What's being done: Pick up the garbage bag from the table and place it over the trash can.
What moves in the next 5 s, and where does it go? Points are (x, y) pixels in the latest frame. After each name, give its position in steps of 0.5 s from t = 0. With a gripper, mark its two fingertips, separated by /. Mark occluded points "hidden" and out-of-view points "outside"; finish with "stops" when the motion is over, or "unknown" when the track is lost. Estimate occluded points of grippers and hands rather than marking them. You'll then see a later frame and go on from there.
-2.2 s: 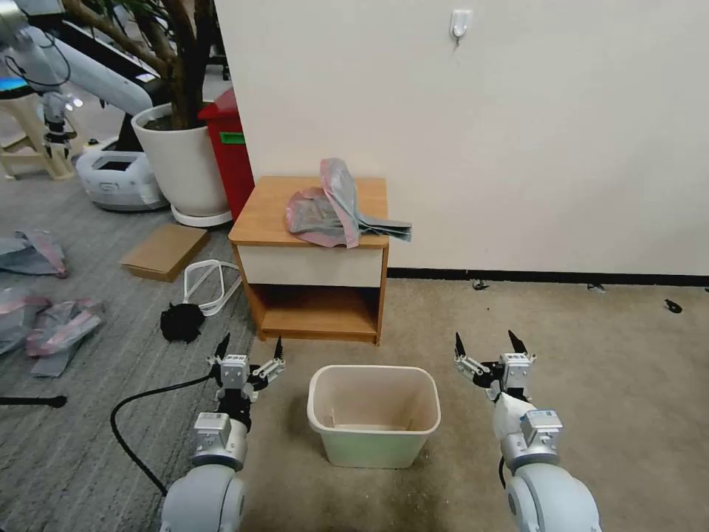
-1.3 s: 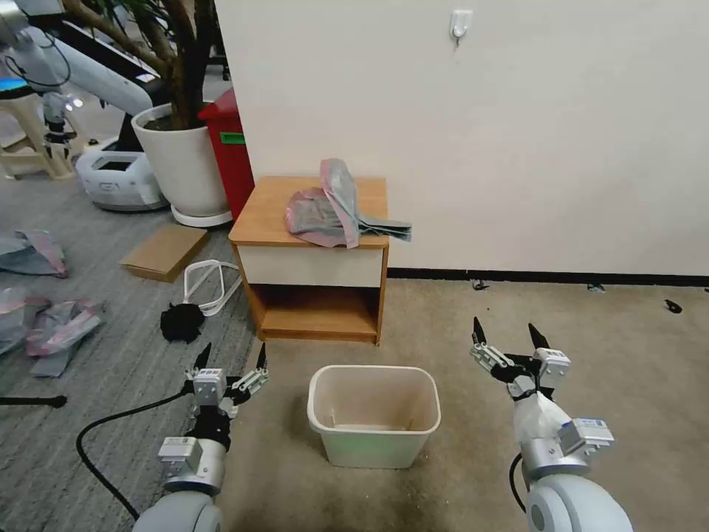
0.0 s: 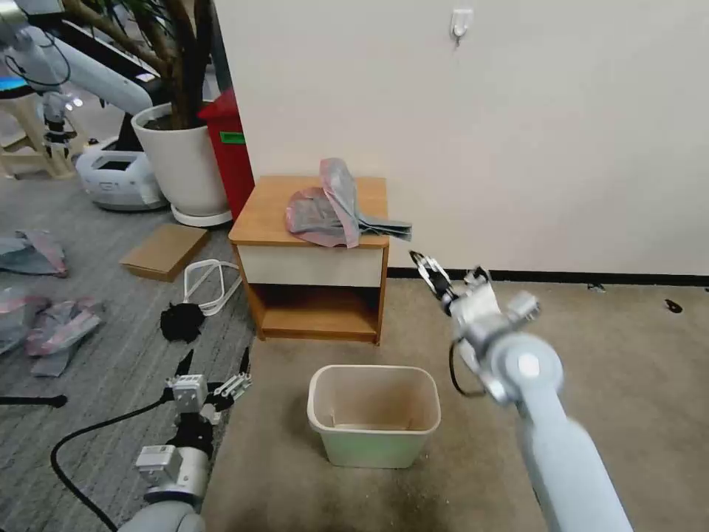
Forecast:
grey and pink garbage bag: (336, 211) (336, 211) (336, 211) (336, 211) (336, 211) (335, 211) (336, 217) (330, 260) (313, 339) (310, 388) (306, 393)
robot's left gripper: (194, 353)/(247, 350) (175, 365)/(232, 360) (167, 369)/(224, 362) (160, 371)/(219, 364) (156, 370)/(215, 363) (154, 371)/(214, 363) (155, 372)/(214, 364) (163, 368)/(221, 361) (164, 364)/(222, 357) (166, 364)/(224, 356) (171, 363)/(227, 355)
robot's right gripper: (429, 284)/(411, 253) (397, 253)/(392, 215) (391, 248)/(385, 210) (394, 241)/(387, 204) (396, 236)/(389, 207) (394, 225)/(392, 217) (392, 221)/(392, 221) (408, 238)/(408, 238) (373, 314)/(373, 313) (373, 353)/(373, 353) (376, 373)/(376, 372)

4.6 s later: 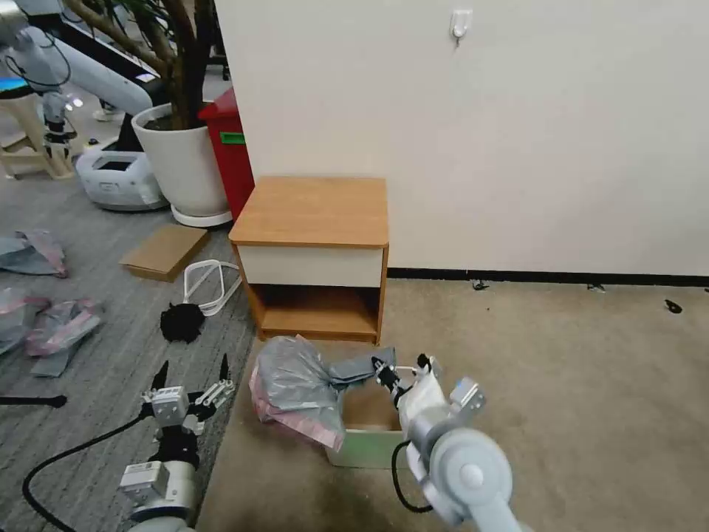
grey and pink garbage bag: (308, 390) (305, 394) (310, 394) (328, 384) (346, 375) (347, 375) (348, 376) (349, 376) (343, 375) (335, 376) (330, 375)
robot's left gripper: (168, 364)/(225, 356) (172, 362)/(228, 355) (173, 361)/(230, 354) (175, 362)/(231, 355) (174, 357)/(231, 352) (183, 334)/(242, 334) (303, 315)/(347, 328) (360, 348)/(402, 346) (323, 356)/(372, 353) (290, 371)/(339, 366) (280, 387)/(328, 381)
robot's right gripper: (374, 358)/(374, 358) (376, 375)/(376, 375) (379, 382)/(374, 381) (406, 376)/(378, 374) (430, 368)/(384, 366) (454, 353)/(407, 350) (466, 347)/(418, 342) (482, 357)/(433, 349) (481, 359)/(433, 351) (476, 361)/(427, 354) (476, 364)/(428, 357)

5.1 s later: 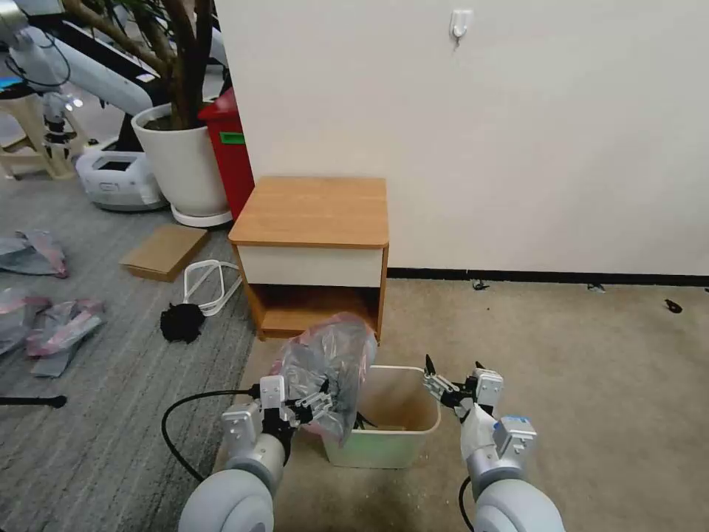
pale green trash can: (373, 415) (373, 415) (373, 415) (372, 415) (368, 416) (357, 409) (353, 407) stops
robot's left gripper: (279, 388)/(327, 382) (286, 395)/(324, 389) (291, 403)/(321, 398) (298, 406)/(323, 401) (308, 406)/(312, 405) (300, 392)/(303, 392) (296, 393)/(299, 392) stops
robot's right gripper: (476, 364)/(428, 357) (477, 365)/(428, 358) (480, 366)/(432, 358) (481, 366)/(433, 358) (484, 365)/(435, 357) (466, 351)/(420, 346) (416, 359)/(373, 368) (402, 361)/(361, 373) (392, 360)/(351, 372) (374, 366)/(347, 374) (368, 364)/(363, 366)

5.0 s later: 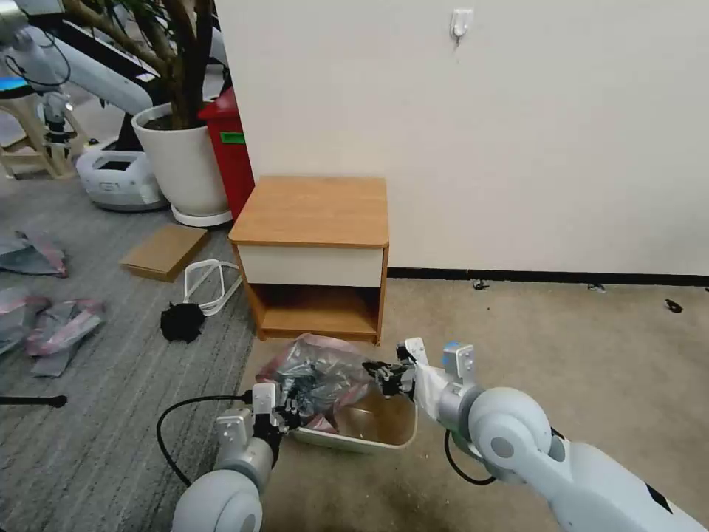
grey and pink garbage bag: (317, 378) (320, 379) (345, 377) (358, 367) (361, 357) (360, 346) (358, 351) (353, 351) (348, 349) (348, 348) (345, 322)
pale green trash can: (350, 405) (351, 405) (361, 411) (373, 413) (372, 398) (361, 376) (354, 369) (347, 362) (341, 355) (340, 349) (335, 325)
robot's left gripper: (293, 390)/(296, 389) (294, 389)/(297, 389) (302, 383)/(306, 383) (317, 376)/(320, 377) (317, 363)/(320, 363) (304, 347)/(307, 347) (296, 344)/(300, 344) (290, 338)/(294, 338) (284, 329)/(287, 329) (286, 325)/(289, 324) (281, 322)/(284, 321)
robot's right gripper: (368, 364)/(363, 366) (375, 360)/(375, 360) (398, 349)/(398, 349) (411, 354)/(410, 354) (421, 358)/(421, 358) (429, 357)/(429, 357) (436, 365)/(436, 365) (439, 374)/(439, 374) (433, 380)/(433, 380) (422, 388)/(422, 389) (427, 389)/(420, 391)

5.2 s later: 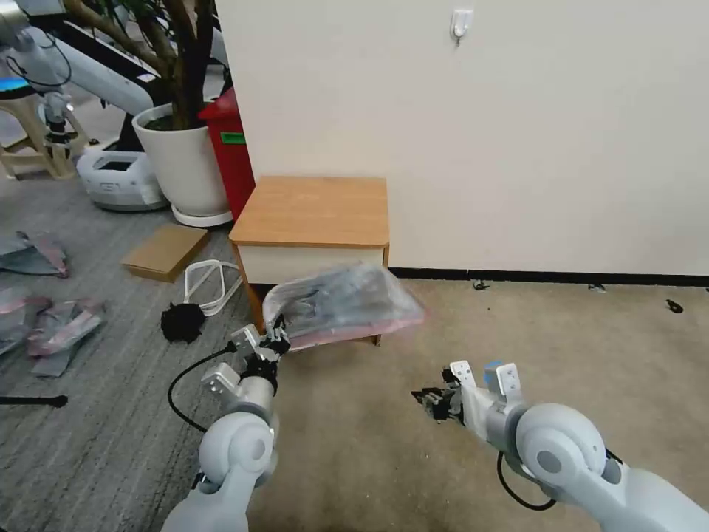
grey and pink garbage bag: (342, 306) (344, 322) (345, 326) (345, 329) (345, 331) (345, 330) (346, 330) (347, 330) (348, 329) stops
pale green trash can: (332, 310) (334, 325) (336, 330) (336, 332) (336, 335) (336, 335) (337, 335) (338, 334) (340, 334) (348, 335) (349, 334)
robot's left gripper: (280, 319)/(283, 317) (282, 333)/(285, 332) (284, 337)/(286, 336) (283, 340)/(285, 339) (282, 342)/(285, 340) (282, 342)/(285, 341) (283, 342)/(286, 340) (285, 342)/(287, 340) (287, 342)/(289, 341) (294, 341)/(297, 339) (297, 341)/(300, 340)
robot's right gripper: (424, 391)/(414, 394) (418, 392)/(417, 393) (406, 368)/(385, 364) (418, 359)/(384, 349) (416, 350)/(384, 336) (408, 349)/(378, 335) (399, 349)/(369, 334) (389, 350)/(359, 336) (386, 346)/(355, 331) (381, 345)/(350, 330) (378, 342)/(350, 327)

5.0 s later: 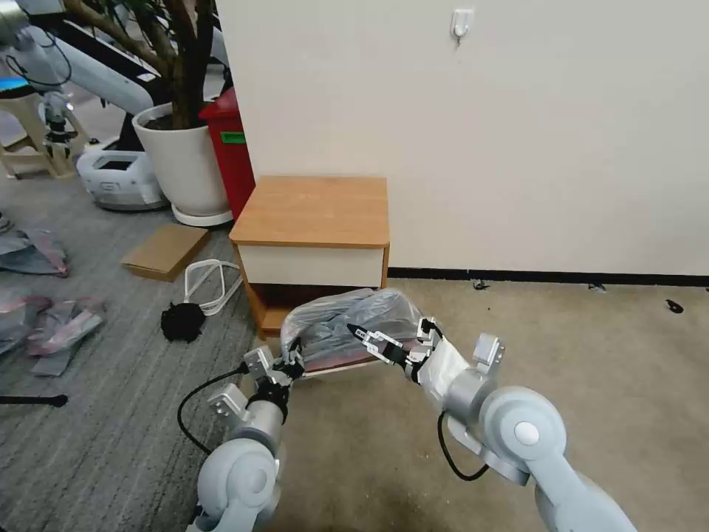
grey and pink garbage bag: (353, 329) (353, 328) (352, 325) (351, 321) (351, 319) (349, 322) (344, 329) (340, 338) (336, 345) (334, 348) (332, 350)
pale green trash can: (349, 334) (349, 332) (345, 329) (342, 323) (340, 317) (339, 320) (338, 326) (336, 337) (333, 346) stops
robot's left gripper: (297, 341)/(300, 340) (297, 341)/(299, 339) (294, 338)/(296, 336) (290, 331)/(293, 330) (288, 327)/(290, 325) (290, 333)/(292, 331) (294, 349)/(296, 347) (288, 358)/(290, 356) (282, 367)/(285, 365) (279, 357)/(281, 355) (277, 362)/(279, 360)
robot's right gripper: (378, 342)/(350, 327) (372, 336)/(359, 330) (368, 334)/(368, 334) (370, 338)/(370, 338) (375, 346)/(375, 346) (387, 349)/(387, 349) (396, 354)/(396, 354) (403, 356)/(397, 354) (425, 355)/(397, 351) (430, 367)/(392, 365) (436, 353)/(398, 352)

